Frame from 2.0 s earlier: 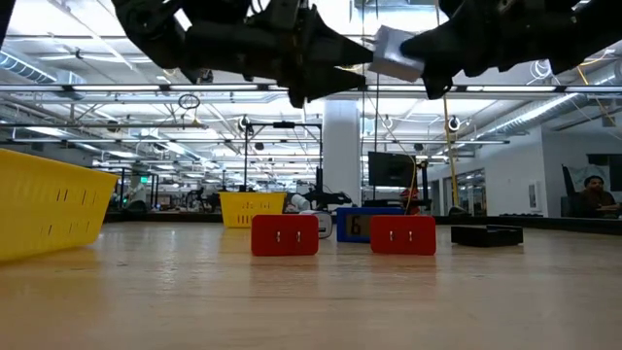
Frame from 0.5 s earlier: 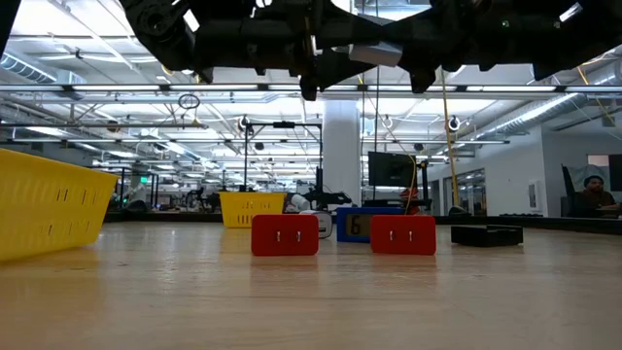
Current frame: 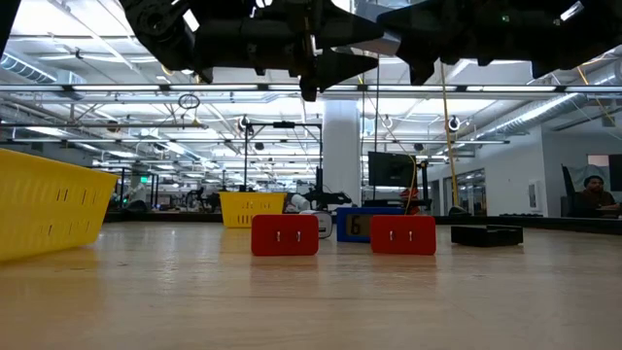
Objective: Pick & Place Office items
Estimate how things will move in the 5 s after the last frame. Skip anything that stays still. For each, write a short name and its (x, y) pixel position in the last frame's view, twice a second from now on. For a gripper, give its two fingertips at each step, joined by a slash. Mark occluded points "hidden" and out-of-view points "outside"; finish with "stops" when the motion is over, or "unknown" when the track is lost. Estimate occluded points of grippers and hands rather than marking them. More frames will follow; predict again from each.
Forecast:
white power adapter: (378, 30) (377, 35) (364, 33) (306, 76) (282, 109) (258, 143) (242, 168) hidden hidden hidden hidden
robot's left gripper: (377, 62)/(383, 32) (378, 56)/(381, 40) (364, 51)/(365, 38) (308, 91)/(310, 84) (275, 137)/(278, 131) (252, 166)/(259, 161) (241, 183)/(249, 179) (240, 184)/(249, 179) (235, 187)/(257, 174) (257, 157)/(271, 137) (255, 112)/(265, 94)
robot's right gripper: (380, 23)/(374, 36) (379, 29)/(374, 41) (390, 31)/(382, 49) (415, 27)/(405, 46) (416, 31)/(405, 49) (416, 35)/(406, 52) (418, 27)/(407, 44) (417, 27)/(408, 44) (417, 27)/(408, 44) (418, 27)/(408, 47) (390, 119)/(384, 131)

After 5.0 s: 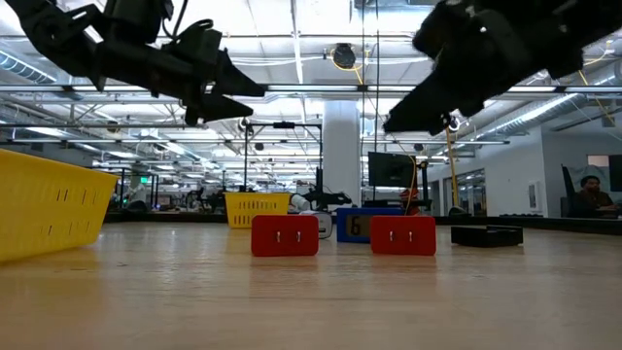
small white digital timer: (315, 225) (315, 225) (317, 225) (318, 225) (319, 225) hidden hidden hidden (335, 92) (332, 85) (332, 83)
robot's left gripper: (255, 112)/(265, 94) (254, 113)/(265, 94) (254, 113)/(265, 95) (254, 113)/(265, 95) (254, 113)/(264, 96) (254, 113)/(264, 96) (254, 113)/(264, 97) (264, 99)/(265, 78) (298, 77)/(294, 56) (333, 89)/(335, 73) (333, 85)/(335, 75)
robot's right gripper: (390, 119)/(384, 131) (333, 179)/(333, 177) (321, 201)/(320, 197) (320, 201)/(322, 199) (322, 220)/(325, 221) (327, 231)/(328, 229) (324, 208)/(325, 207) (340, 130)/(340, 133) (340, 88)/(340, 94) (340, 83)/(339, 89) (339, 81)/(338, 86)

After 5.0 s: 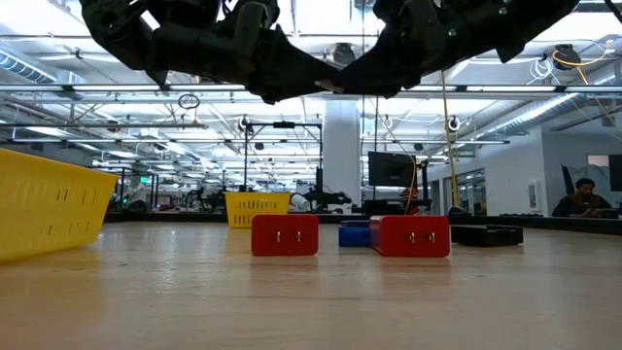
small white digital timer: (332, 83) (333, 80) (327, 63) (293, 102) (252, 152) (239, 186) hidden hidden hidden hidden hidden
robot's left gripper: (333, 85)/(335, 75) (334, 79)/(335, 72) (328, 70)/(331, 63) (299, 104)/(303, 99) (245, 164)/(255, 160) (238, 174)/(251, 168) (237, 173)/(253, 166) stops
robot's right gripper: (339, 81)/(338, 86) (341, 83)/(340, 90) (359, 87)/(356, 99) (376, 85)/(372, 97) (371, 80)/(368, 92) (371, 80)/(368, 92) (371, 80)/(368, 92) (374, 80)/(368, 93) (388, 175)/(370, 182) (404, 213)/(385, 210) (431, 218)/(399, 221)

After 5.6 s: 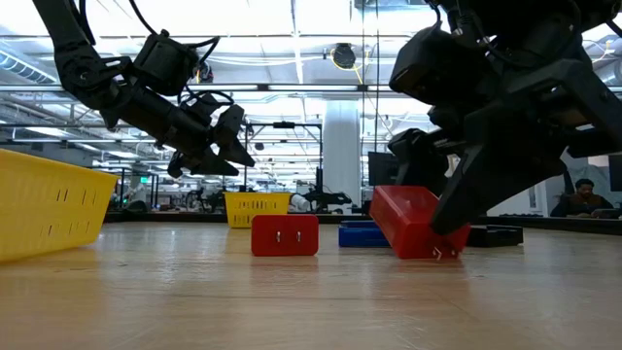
red power adapter: (419, 223) (391, 155) (368, 99) (366, 94) (358, 82) (357, 81) (357, 81) (357, 81) (357, 81) (357, 81) (334, 92)
robot's left gripper: (241, 174)/(255, 166) (247, 176)/(261, 164) (290, 119)/(294, 93) (311, 87)/(316, 58) (311, 91)/(317, 55) (312, 87)/(320, 53) (345, 98)/(360, 69) (355, 88)/(371, 59) (355, 89)/(370, 61) (359, 82)/(366, 68) (355, 82)/(362, 71)
robot's right gripper: (429, 218)/(393, 216) (397, 143)/(373, 144) (369, 106)/(365, 95) (365, 104)/(366, 86) (357, 91)/(360, 75) stops

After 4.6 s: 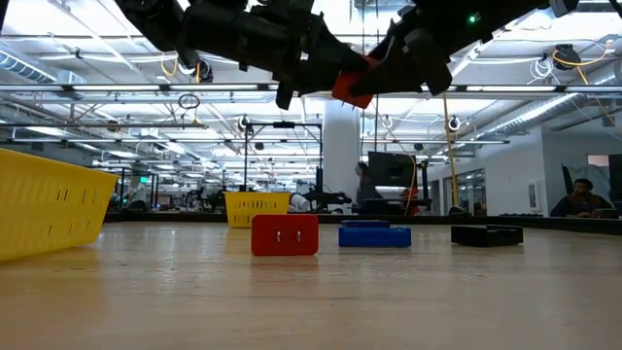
red power adapter: (357, 81) (329, 94) (301, 108) (285, 124) (276, 142) (270, 160) (265, 178) (262, 186) hidden hidden hidden
robot's left gripper: (360, 80)/(366, 68) (349, 84)/(355, 75) (305, 106)/(310, 97) (286, 128)/(291, 120) (275, 137)/(281, 129) (267, 173)/(275, 165) (265, 183)/(273, 176) (263, 186)/(272, 178) (257, 190)/(277, 173) (272, 151)/(286, 128) (276, 96)/(282, 71)
robot's right gripper: (356, 89)/(360, 75) (362, 81)/(369, 68) (397, 44)/(401, 43) (410, 41)/(406, 51) (408, 67)/(404, 78) (403, 72)/(400, 82) (403, 72)/(400, 82) (404, 79)/(401, 88) (404, 79)/(401, 88) (402, 75)/(400, 85) (412, 42)/(398, 72)

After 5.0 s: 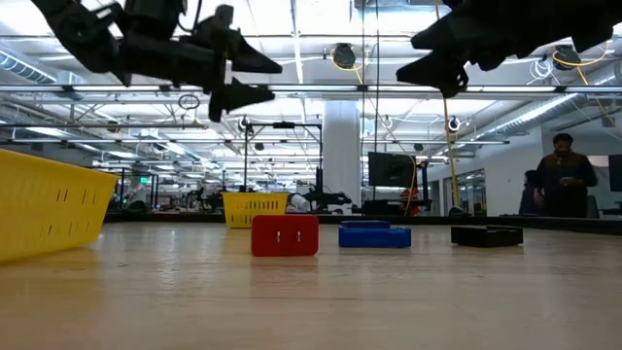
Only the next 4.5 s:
red power adapter: (285, 235) (286, 234) (286, 232) (286, 234) (284, 237) (281, 232) (291, 196) (325, 113) (339, 92) (335, 87)
robot's left gripper: (276, 96)/(282, 71) (260, 82)/(269, 57) (259, 85)/(268, 63) (259, 85)/(268, 63) (259, 85)/(268, 62) (259, 85)/(268, 62) (259, 87)/(267, 65) (271, 106)/(281, 82) (295, 110)/(303, 77) (333, 112)/(344, 64)
robot's right gripper: (412, 42)/(398, 72) (355, 92)/(343, 111) (300, 195)/(295, 192) (314, 210)/(299, 209) (305, 210)/(293, 209) (311, 224)/(297, 219) (320, 180)/(307, 177) (346, 107)/(346, 93) (357, 101)/(360, 79) (351, 95)/(355, 75)

